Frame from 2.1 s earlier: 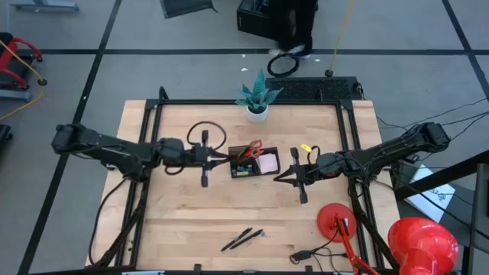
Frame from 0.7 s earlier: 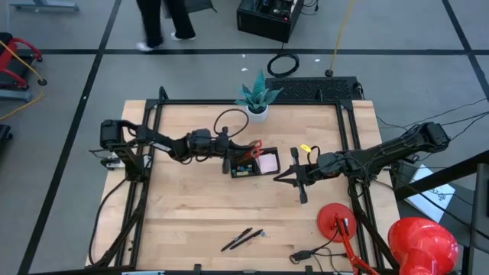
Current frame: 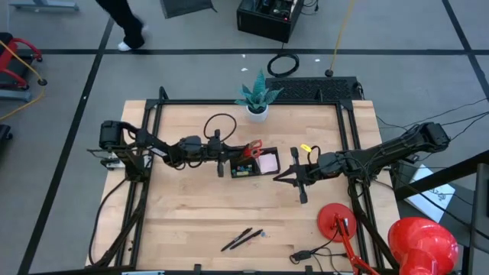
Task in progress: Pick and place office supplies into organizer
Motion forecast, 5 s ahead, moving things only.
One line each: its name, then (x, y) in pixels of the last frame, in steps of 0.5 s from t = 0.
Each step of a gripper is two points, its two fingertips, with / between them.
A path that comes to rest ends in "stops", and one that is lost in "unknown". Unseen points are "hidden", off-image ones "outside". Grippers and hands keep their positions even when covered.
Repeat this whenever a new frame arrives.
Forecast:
robot's left gripper: (241, 152)/(241, 152) (241, 150)/(242, 151) (244, 151)/(244, 155) (245, 152)/(244, 159) (238, 174)/(236, 182) (226, 210)/(226, 213) (235, 234)/(235, 235) (239, 242)/(239, 242) (232, 250)/(232, 250) (226, 248)/(226, 248) (227, 239)/(227, 239)

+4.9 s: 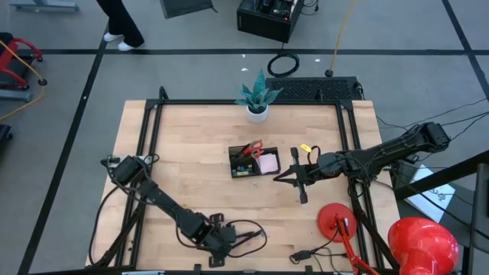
black pen with silver band: (237, 239) (231, 232) (233, 232) (235, 231) (238, 230) (239, 230) (233, 226) (211, 206) (207, 182) (218, 159) (235, 145)
robot's left gripper: (226, 241)/(226, 241) (235, 226)/(235, 227) (239, 232)/(239, 232) (248, 220)/(247, 226) (249, 219)/(246, 230) (245, 222)/(245, 223) (249, 222)/(249, 222) (235, 189)/(235, 190) (219, 181)/(220, 182) (227, 157)/(227, 158) (245, 144)/(245, 145)

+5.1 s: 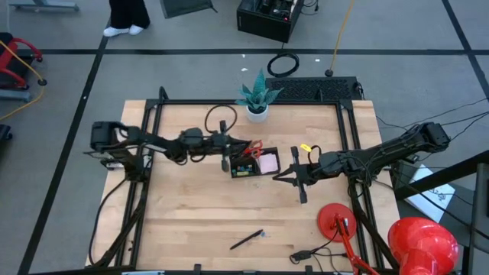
robot's left gripper: (248, 144)/(248, 145) (244, 146)/(244, 147) (244, 148)/(244, 149) (244, 149)/(245, 151) (244, 148)/(245, 155) (237, 146)/(237, 155) (224, 196)/(224, 197) (241, 224)/(241, 225) (255, 236)/(255, 236) (258, 243)/(258, 244) (250, 237)/(250, 237)

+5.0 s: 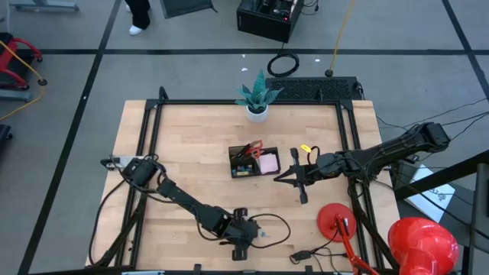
black pen: (242, 237) (238, 232) (241, 227) (242, 227) (242, 226) (238, 225) (215, 208) (206, 193) (216, 174) (228, 154) (243, 148)
robot's left gripper: (250, 237)/(250, 237) (254, 232)/(254, 233) (254, 219)/(251, 230) (251, 219)/(249, 229) (248, 221)/(247, 223) (252, 222)/(252, 222) (235, 197)/(235, 198) (222, 192)/(222, 193) (225, 173)/(225, 174) (231, 148)/(231, 149) (246, 147)/(246, 147)

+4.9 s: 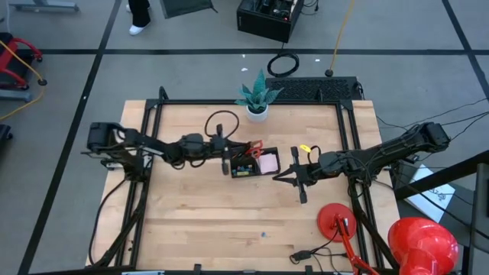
robot's left gripper: (246, 146)/(246, 147) (246, 149)/(246, 149) (245, 148)/(245, 149) (244, 150)/(245, 152) (245, 148)/(246, 156) (246, 145)/(247, 156) (245, 143)/(247, 156) (216, 152)/(217, 157) (201, 167)/(201, 167) stops
robot's right gripper: (273, 178)/(273, 178) (273, 179)/(273, 178) (273, 179)/(273, 178) (273, 179)/(273, 179) (273, 179)/(273, 179) (273, 179)/(273, 179) (273, 179)/(273, 179) (274, 180)/(274, 180) (276, 180)/(276, 179) (276, 175)/(276, 175) (276, 208)/(275, 205)

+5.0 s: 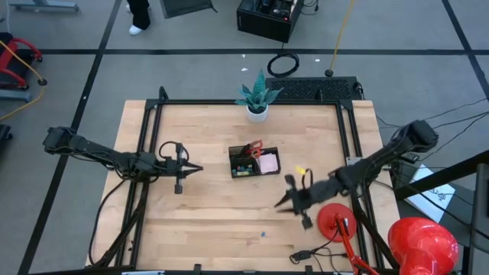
robot's right gripper: (276, 208)/(275, 205) (263, 233)/(261, 221) (261, 238)/(261, 226) (262, 236)/(265, 226) (263, 241)/(265, 230) (269, 238)/(271, 228) (269, 237)/(272, 226) (272, 238)/(271, 227) (273, 237)/(272, 228) (272, 235)/(271, 230) (262, 229)/(262, 219)

